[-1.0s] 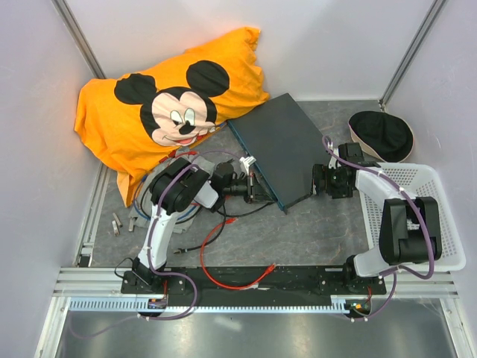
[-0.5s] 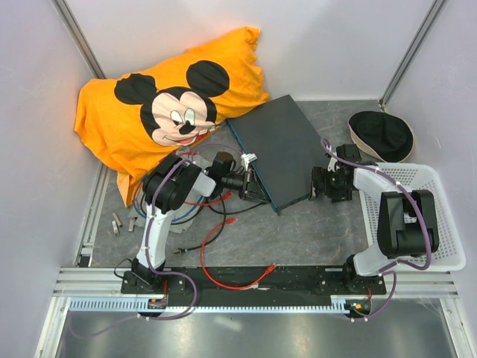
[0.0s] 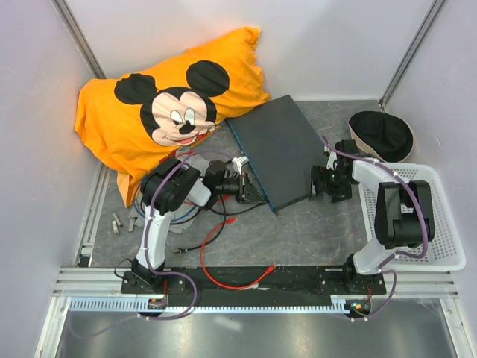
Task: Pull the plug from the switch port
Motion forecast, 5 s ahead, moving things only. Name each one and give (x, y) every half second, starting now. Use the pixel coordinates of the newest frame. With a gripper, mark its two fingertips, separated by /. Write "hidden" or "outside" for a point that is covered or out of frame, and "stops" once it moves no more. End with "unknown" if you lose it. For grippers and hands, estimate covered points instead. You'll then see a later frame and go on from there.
black network cable with plug: (223, 219) (223, 219) (223, 219) (223, 219) (223, 219) (223, 218) (224, 217) (225, 217) (215, 220) (207, 212) (196, 201)
red network cable: (226, 261) (226, 261) (226, 261) (226, 261) (226, 261) (226, 261) (226, 261) (226, 261) (224, 261) (221, 260) (212, 256)
robot's left gripper: (266, 200)/(266, 200) (259, 202)/(259, 202) (262, 199)/(263, 197) (265, 204)/(267, 202) (266, 200)/(269, 198) (266, 199)/(270, 197) (271, 196)/(272, 194) (271, 196)/(271, 196) (254, 200)/(254, 200) (237, 202)/(237, 202) (220, 170)/(220, 170)
robot's right gripper: (309, 198)/(331, 200) (309, 197)/(330, 199) (309, 196)/(330, 198) (307, 197)/(328, 198) (306, 196)/(327, 197) (306, 196)/(327, 197) (305, 197)/(326, 196) (301, 200)/(322, 197) (299, 199)/(320, 196) (299, 199)/(320, 196) (297, 186)/(318, 183)

